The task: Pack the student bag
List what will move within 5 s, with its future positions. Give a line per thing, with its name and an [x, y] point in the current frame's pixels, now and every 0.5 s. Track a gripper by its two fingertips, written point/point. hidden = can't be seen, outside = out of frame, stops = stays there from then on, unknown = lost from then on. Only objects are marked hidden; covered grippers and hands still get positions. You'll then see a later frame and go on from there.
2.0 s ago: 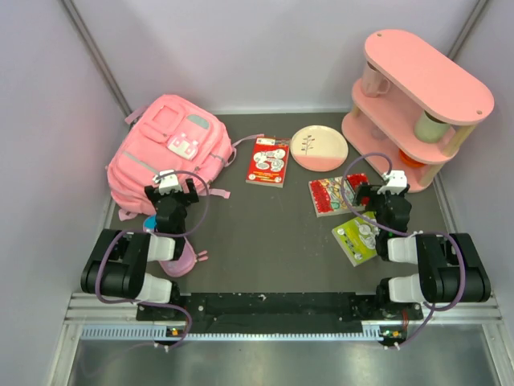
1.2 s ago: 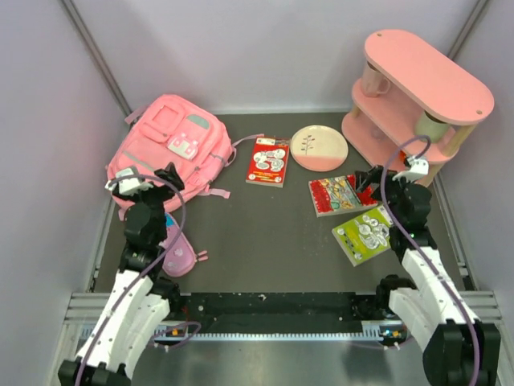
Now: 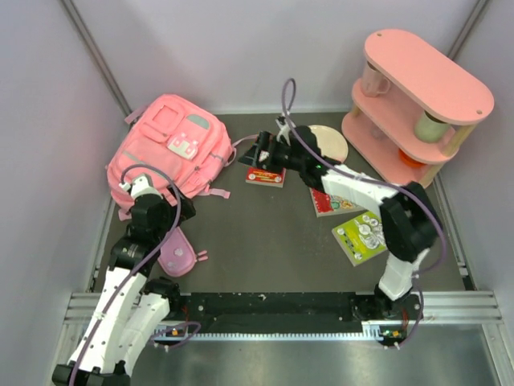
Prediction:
pink backpack: [169, 154] [169, 154] [168, 154] [166, 154] [167, 154] [218, 147] [238, 162] [247, 175] stops
robot's left gripper: [166, 215]/[191, 201] [170, 215]/[193, 201] [169, 218]/[191, 204] [172, 223]/[194, 209] [174, 224]/[197, 211] [192, 207]/[213, 200] [245, 215]/[265, 218] [264, 230]/[284, 231] [272, 228]/[289, 227] [269, 219]/[276, 219] [270, 217]/[270, 217]
robot's right gripper: [238, 162]/[256, 166] [219, 159]/[233, 167] [215, 153]/[227, 161] [213, 155]/[227, 163] [220, 157]/[220, 157] [248, 139]/[248, 139] [292, 180]/[292, 180] [299, 190]/[299, 190] [300, 192]/[300, 192] stops

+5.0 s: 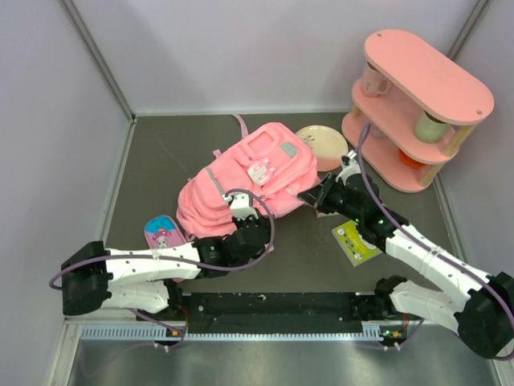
pink backpack: [247, 179] [249, 180] [245, 186] [252, 189] [253, 190] [248, 185] [250, 187] [252, 191] [253, 192] [253, 191] [248, 185]
robot's left gripper: [269, 218]/[269, 218] [257, 235]/[257, 235] [270, 244]/[270, 244] [288, 244]/[288, 244] [289, 241]/[289, 241] [270, 238]/[270, 238] [266, 252]/[266, 252] [274, 254]/[274, 254] [278, 254]/[278, 254] [279, 253]/[279, 253] [266, 243]/[266, 243]
robot's right gripper: [300, 194]/[300, 194] [305, 190]/[305, 190] [306, 202]/[322, 209] [292, 219]/[304, 229] [291, 217]/[292, 217] [289, 203]/[289, 203] [293, 185]/[305, 188] [301, 207]/[315, 212] [286, 226]/[297, 231] [289, 225]/[289, 225] [289, 202]/[289, 202]

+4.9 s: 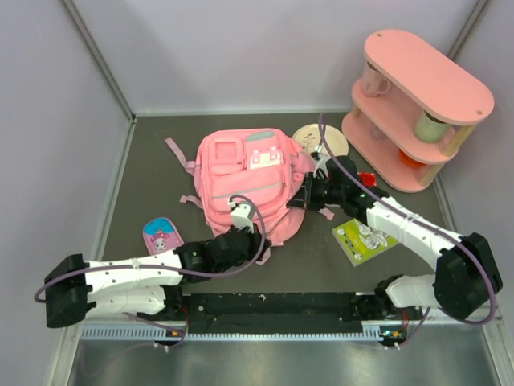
pink backpack: [249, 185] [244, 183] [239, 180] [240, 183] [241, 185] stops
cream and pink plate: [320, 146] [318, 143] [316, 140] [315, 136] stops
robot's left gripper: [269, 243]/[269, 243] [253, 243]/[253, 243] [263, 241]/[263, 241] [280, 251]/[280, 251] stops
robot's right gripper: [289, 203]/[289, 203] [284, 195]/[284, 195] [278, 183]/[278, 183] [292, 194]/[308, 197] [281, 212]/[290, 215] [290, 204]/[302, 207] [287, 219]/[297, 223] [290, 217]/[301, 220] [288, 217]/[295, 219] [282, 217]/[291, 219] [284, 220]/[284, 220]

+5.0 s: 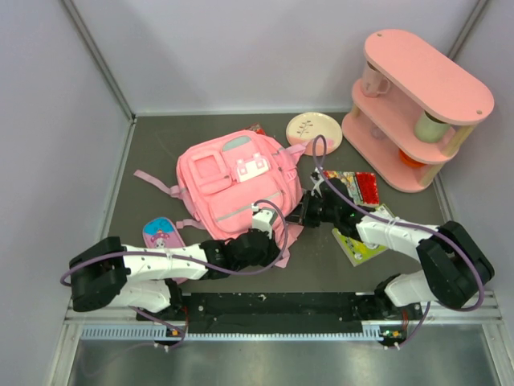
pink backpack: [239, 187] [238, 185] [239, 186] [242, 185] [246, 184] [250, 183] stops
robot's left gripper: [280, 251]/[280, 251] [267, 248]/[267, 248] [248, 248]/[248, 248] [245, 246]/[245, 246] [255, 246]/[255, 246] [281, 247]/[281, 247] stops
robot's right gripper: [284, 220]/[284, 220] [283, 208]/[283, 208] [285, 200]/[285, 200] [282, 193]/[282, 193] [283, 203]/[292, 206] [291, 197]/[309, 201] [303, 207]/[316, 213] [284, 218]/[294, 224] [284, 222]/[293, 229] [280, 225]/[288, 231] [282, 230]/[283, 230]

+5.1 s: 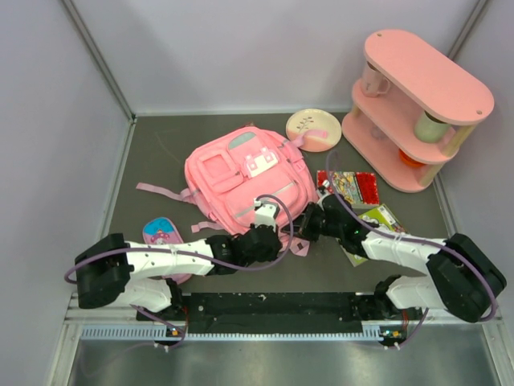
robot's left gripper: [280, 244]/[280, 244] [270, 234]/[270, 234] [255, 240]/[255, 240] [229, 232]/[229, 232] [213, 230]/[232, 226] [203, 226]/[227, 221] [205, 208]/[232, 204] [273, 180]/[299, 186] [322, 199]/[341, 209] [335, 219]/[352, 228] [339, 227]/[355, 235]
robot's right gripper: [282, 229]/[283, 229] [279, 211]/[279, 211] [284, 209]/[284, 209] [287, 207]/[287, 207] [282, 213]/[282, 213] [263, 205]/[263, 206] [288, 193]/[310, 195] [355, 198]/[377, 218] [371, 224]/[387, 249] [366, 237]/[381, 263] [366, 234]/[379, 257]

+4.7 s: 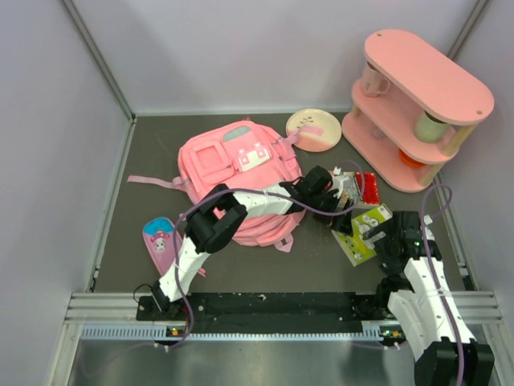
green book: [370, 235] [368, 234] [366, 233] [361, 232] [356, 231] [350, 231] [343, 230] [341, 227] [340, 225] [338, 220] [334, 217]
robot's left gripper: [336, 226]/[353, 234] [340, 228]/[353, 234] [337, 229]/[344, 232] [336, 228]/[346, 233] [329, 205]/[346, 215] [322, 218]/[339, 224] [323, 215]/[339, 219] [324, 214]/[340, 215] [325, 215]/[340, 214] [324, 214]/[337, 213] [327, 205]/[331, 205]
robot's right gripper: [366, 239]/[381, 264] [363, 236]/[376, 255] [369, 242]/[372, 246] [369, 240]/[372, 244] [367, 231]/[369, 234] [361, 230]/[363, 233] [359, 227]/[361, 228] [356, 226]/[357, 227] [354, 224]/[356, 225] [353, 224]/[354, 226] [348, 230]/[349, 231]

